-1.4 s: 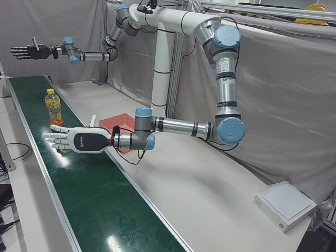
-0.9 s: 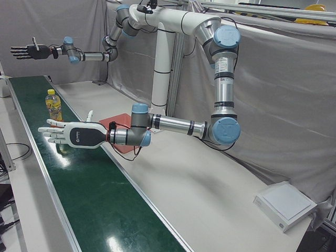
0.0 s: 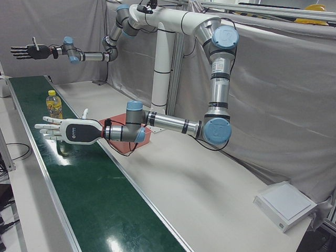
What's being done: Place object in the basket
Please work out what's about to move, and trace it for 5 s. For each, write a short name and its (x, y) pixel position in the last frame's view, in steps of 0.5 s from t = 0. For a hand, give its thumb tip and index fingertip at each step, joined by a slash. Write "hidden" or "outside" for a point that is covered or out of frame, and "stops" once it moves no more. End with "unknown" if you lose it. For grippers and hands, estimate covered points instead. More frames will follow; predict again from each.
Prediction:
yellow-capped drink bottle: (56, 114) (56, 115) (57, 116) (57, 117) (58, 118) (60, 117) (61, 117) (64, 116) (75, 109) (87, 101) (97, 105)
right robot hand, white and black: (87, 109)/(44, 118) (83, 109)/(41, 118) (80, 109)/(38, 117) (78, 108)/(36, 116) (76, 107)/(35, 114) (73, 108)/(40, 113) (70, 108)/(45, 112) (68, 108)/(50, 110) (79, 101)/(62, 103) (90, 95)/(74, 97) (100, 99)/(85, 101)

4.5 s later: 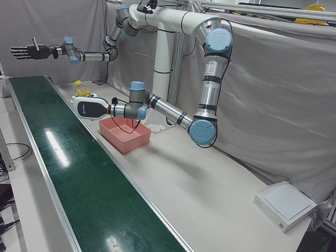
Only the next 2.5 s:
yellow-capped drink bottle: (87, 101) (97, 105) (107, 108) (114, 113) (122, 121) (133, 131)
right robot hand, white and black: (90, 95)/(74, 97) (99, 98)/(85, 101) (109, 102)/(95, 104) (119, 100)/(100, 106) (129, 97)/(102, 107) (130, 98)/(101, 106)

